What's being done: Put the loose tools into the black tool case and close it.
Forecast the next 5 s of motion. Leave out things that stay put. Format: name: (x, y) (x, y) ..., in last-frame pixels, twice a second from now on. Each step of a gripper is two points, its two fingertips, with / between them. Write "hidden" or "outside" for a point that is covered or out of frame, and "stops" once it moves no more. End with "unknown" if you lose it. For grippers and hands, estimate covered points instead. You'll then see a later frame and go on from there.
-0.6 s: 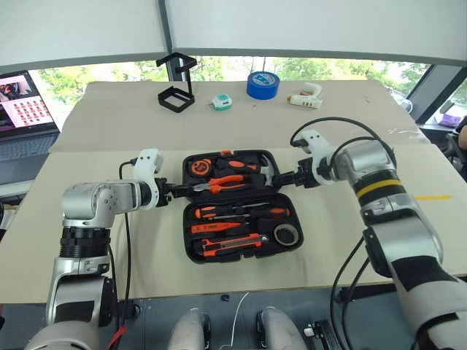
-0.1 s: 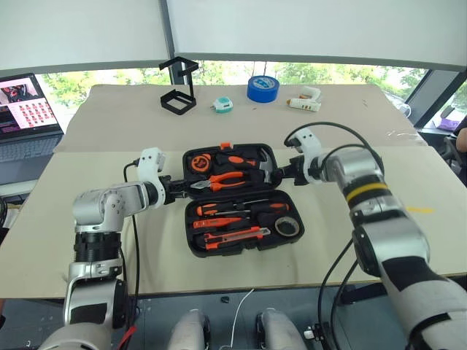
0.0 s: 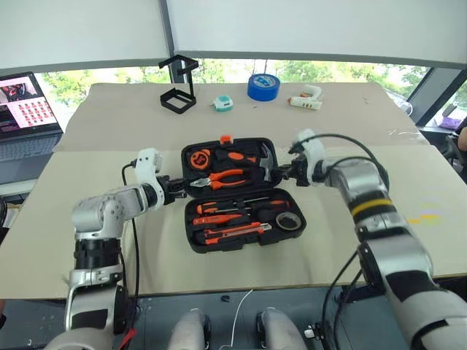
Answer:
black tool case: (242, 198) (241, 217) (241, 236) (242, 236) (236, 234) (234, 225) (234, 219) stops
left gripper: (198, 181)/(195, 187) (175, 197)/(181, 211) (152, 213)/(168, 236) (174, 192)/(176, 197) (195, 206)/(195, 210) (186, 202)/(187, 205) (196, 196)/(196, 199) (255, 210)/(255, 213) (257, 215)/(257, 217) stops
right gripper: (268, 171)/(269, 175) (286, 184)/(284, 199) (304, 198)/(298, 224) (306, 249)/(303, 260) (273, 257)/(274, 262) (282, 231)/(282, 233) (296, 218)/(296, 219) (294, 229)/(293, 231) (278, 231)/(278, 233) (273, 231)/(271, 235) (269, 227)/(260, 242)

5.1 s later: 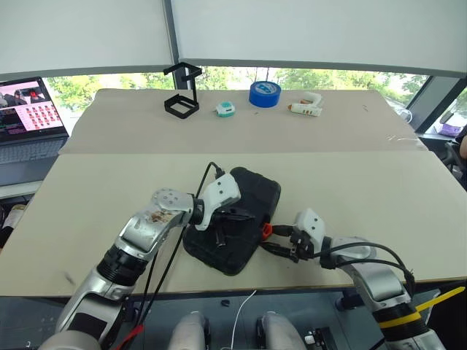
black tool case: (233, 221) (232, 221) (231, 221) (231, 221) (231, 221) (228, 222) (228, 222) (228, 222) (228, 222) (227, 223) (223, 223)
right gripper: (268, 229)/(260, 244) (267, 228)/(261, 241) (267, 227)/(261, 239) (275, 233)/(270, 243) (268, 232)/(268, 237) (262, 233)/(262, 236) (258, 228)/(258, 231) (253, 222)/(253, 225) (261, 227)/(261, 229) (263, 230)/(263, 233) (258, 231)/(258, 233)

